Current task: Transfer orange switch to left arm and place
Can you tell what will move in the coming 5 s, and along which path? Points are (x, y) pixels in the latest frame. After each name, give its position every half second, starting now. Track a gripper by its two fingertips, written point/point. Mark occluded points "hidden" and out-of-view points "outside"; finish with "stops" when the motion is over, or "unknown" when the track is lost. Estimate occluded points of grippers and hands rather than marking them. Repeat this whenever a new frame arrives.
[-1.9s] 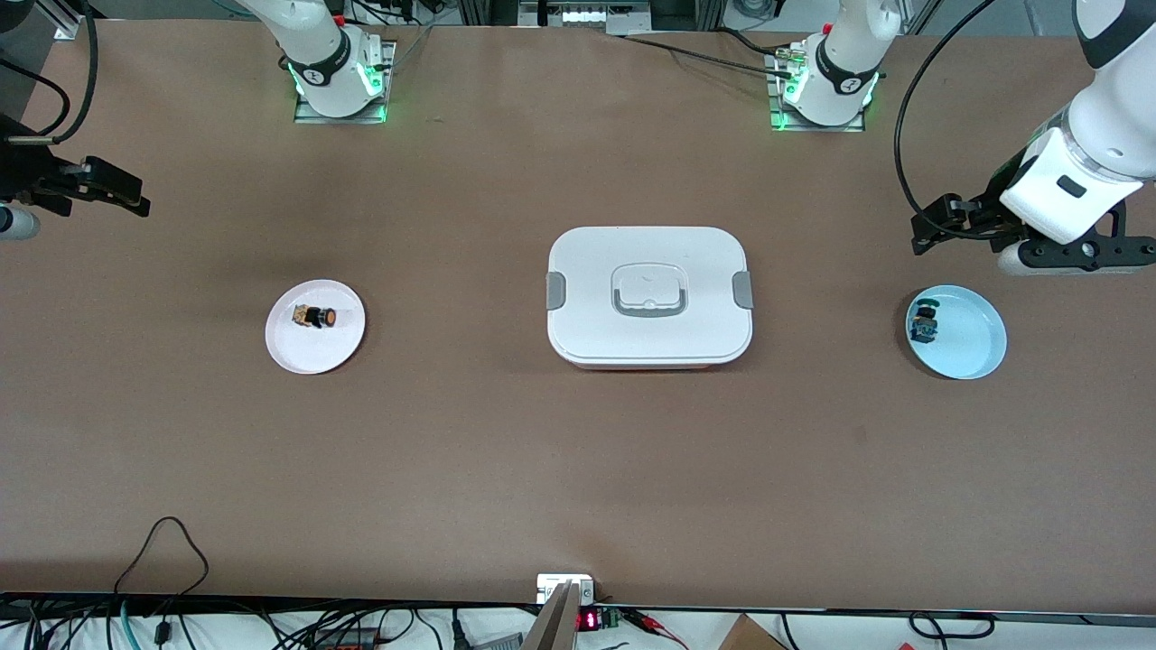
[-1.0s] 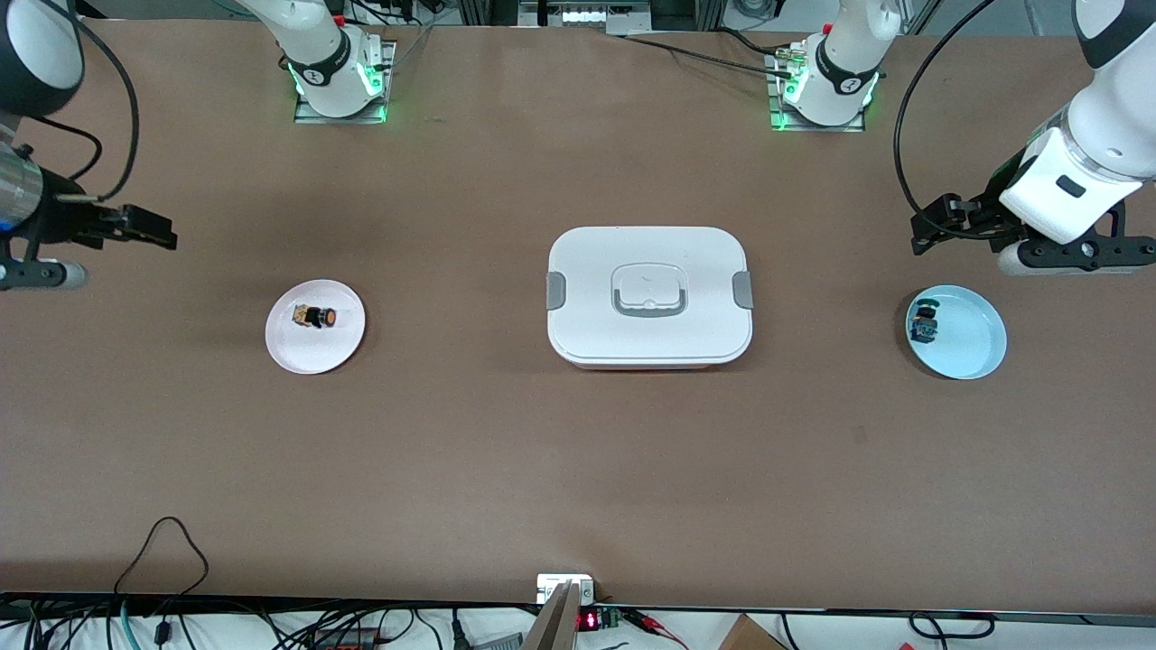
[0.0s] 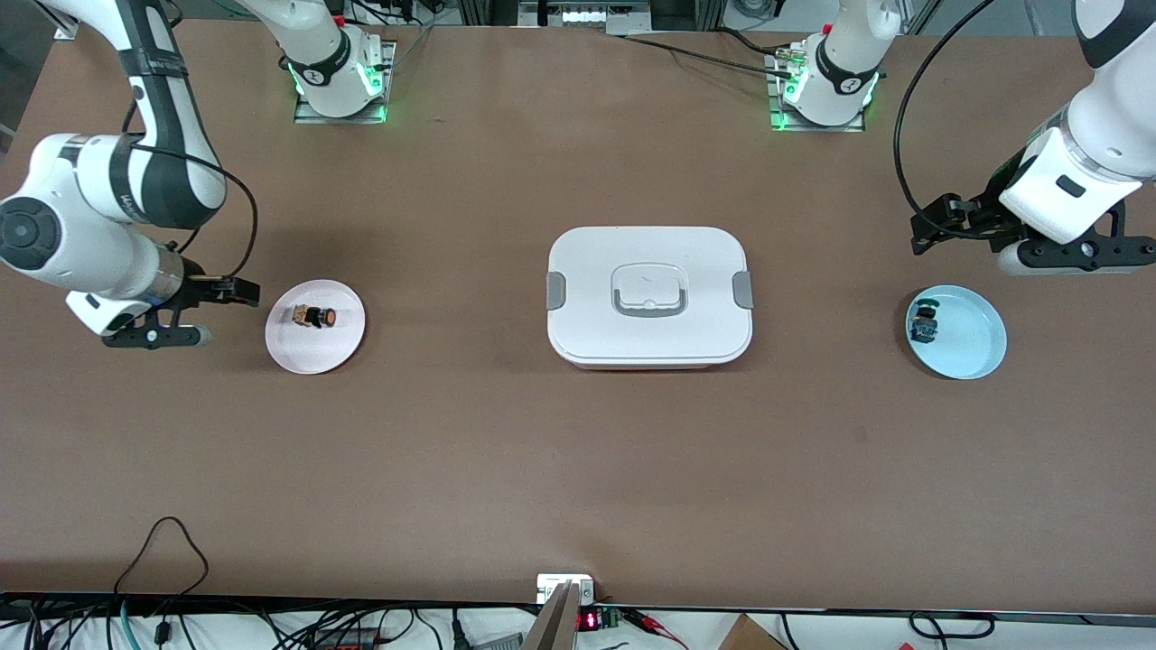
robot's right gripper: (198, 302)/(253, 301) (249, 303)/(298, 303) (272, 316)/(318, 314) (281, 315)/(326, 313) (287, 317)/(332, 315) (290, 316)/(334, 315) (298, 315)/(332, 314) (289, 317)/(325, 315) (261, 317)/(300, 313) (292, 322)/(330, 308) (326, 325)/(357, 296)

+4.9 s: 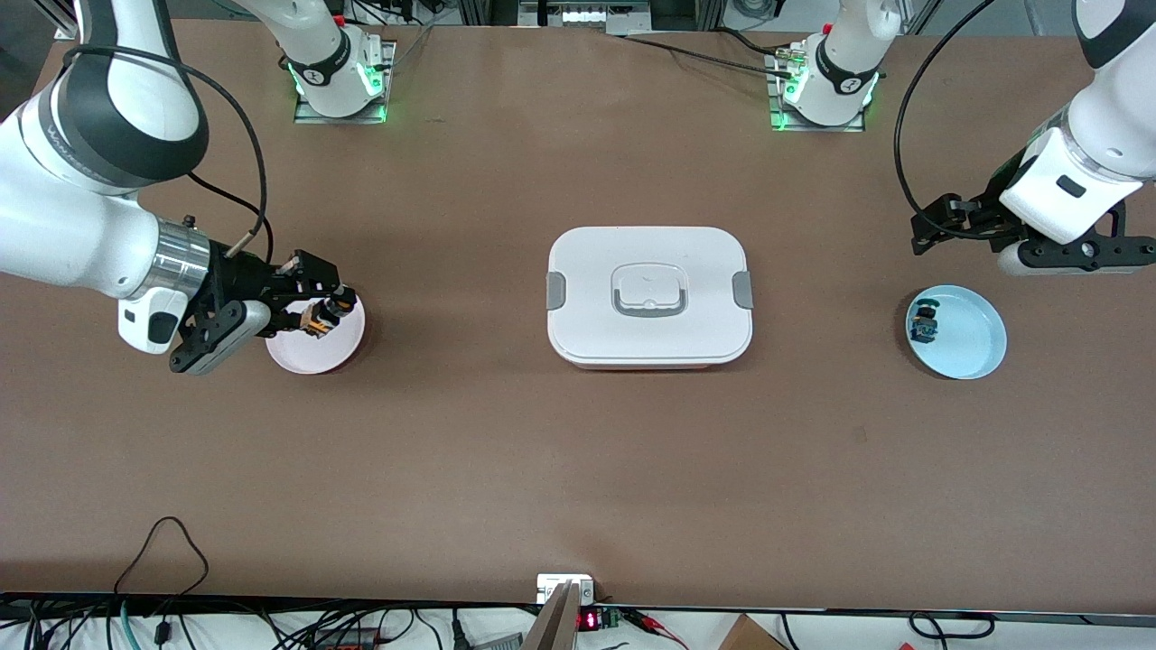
orange and black switch: (325, 314) (366, 303) (461, 278) (559, 250) (625, 228) (647, 229) (650, 237) (652, 237) (652, 237) (653, 232) (671, 234)
robot's left gripper: (917, 247)/(988, 246) (895, 223)/(962, 223) (799, 191)/(852, 203) (731, 157)/(764, 180) (703, 220)/(721, 239) (685, 232)/(699, 246) (651, 235)/(669, 246) (645, 241)/(655, 245) (646, 241)/(655, 245) (643, 238)/(652, 242) (661, 238)/(671, 243)
robot's right gripper: (319, 325)/(352, 300) (369, 323)/(388, 279) (466, 309)/(471, 252) (580, 287)/(580, 232) (647, 247)/(645, 191) (658, 257)/(658, 200) (665, 265)/(668, 210) (664, 267)/(668, 211) (664, 267)/(668, 211) (671, 264)/(675, 190) (655, 278)/(661, 203)

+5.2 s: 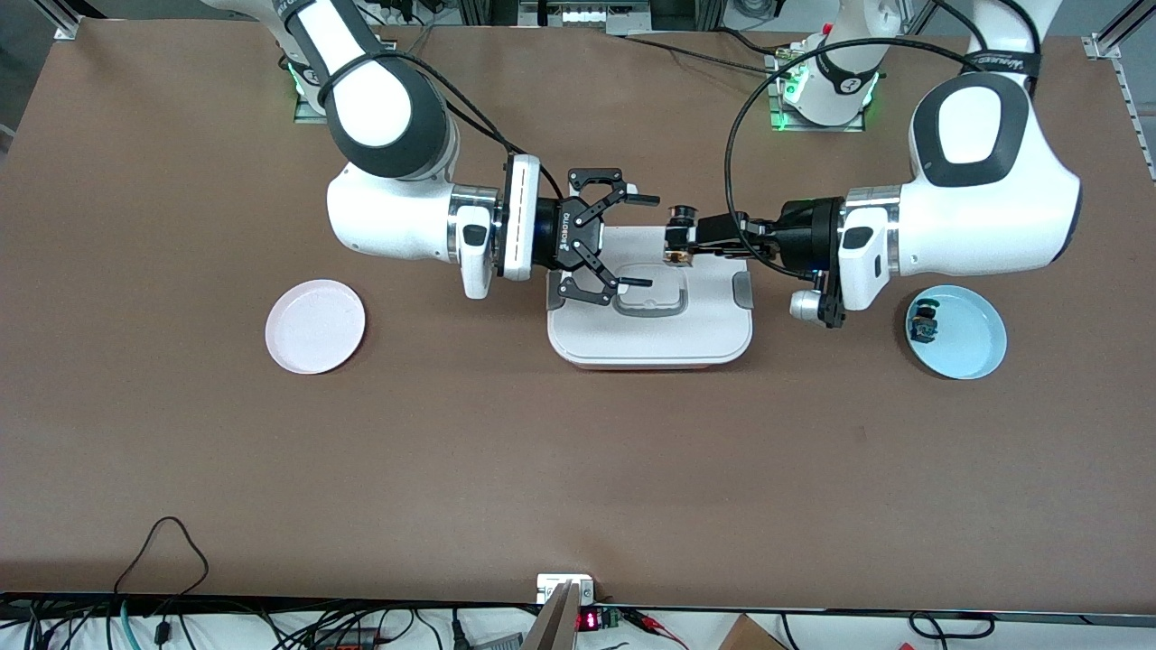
orange and black switch: (679, 237) (752, 249) (832, 269) hidden hidden hidden hidden hidden hidden hidden hidden
robot's left gripper: (672, 239)/(684, 245) (742, 246)/(761, 256) (818, 262)/(837, 277) (922, 281)/(939, 299) (995, 330)/(1006, 351) (982, 341)/(986, 362) (970, 327)/(972, 347) (969, 327)/(972, 347) (980, 314)/(983, 361) (963, 280)/(980, 330) (893, 266)/(940, 300)
robot's right gripper: (652, 279)/(659, 204) (607, 285)/(611, 208) (506, 318)/(511, 245) (436, 326)/(448, 260) (402, 310)/(428, 268) (338, 294)/(383, 279) (239, 272)/(299, 264) (121, 269)/(188, 274) (93, 254)/(164, 258) (91, 256)/(161, 261) (101, 266)/(168, 268)

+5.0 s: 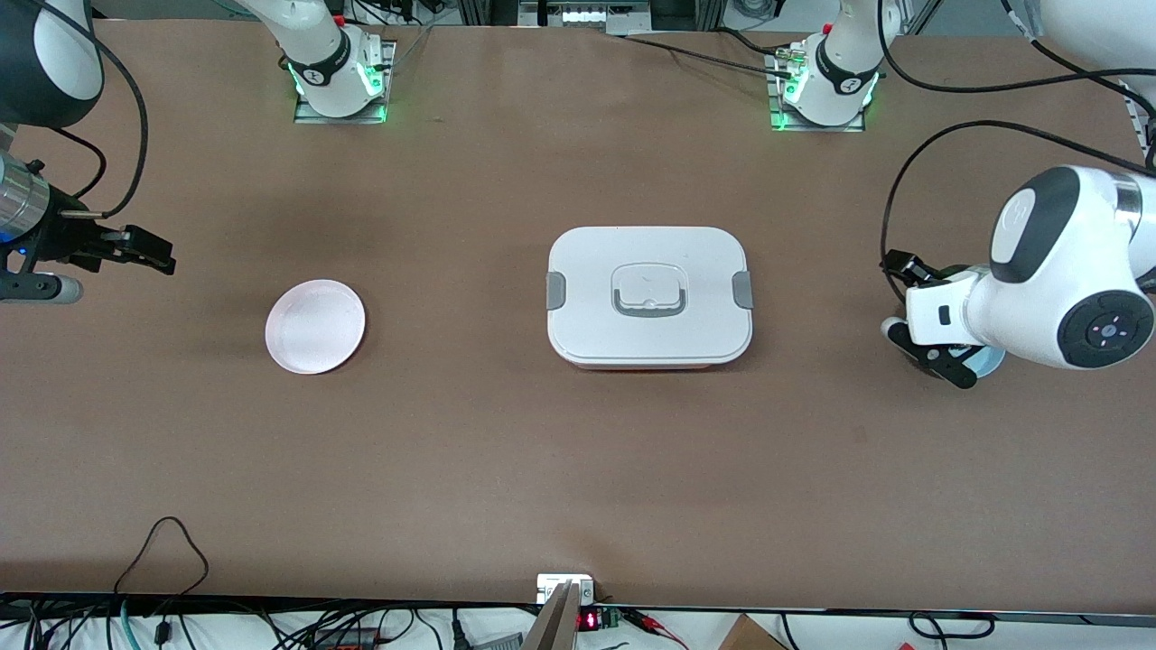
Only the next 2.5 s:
robot's left gripper: (891, 266)/(939, 300) (939, 311)/(1009, 327) (947, 246)/(1020, 250) (940, 233)/(1011, 237) (956, 251)/(1027, 252) (954, 252)/(1024, 254)
robot's right gripper: (101, 266)/(169, 268) (102, 257)/(170, 260) (83, 253)/(154, 256) (82, 244)/(153, 247) stops

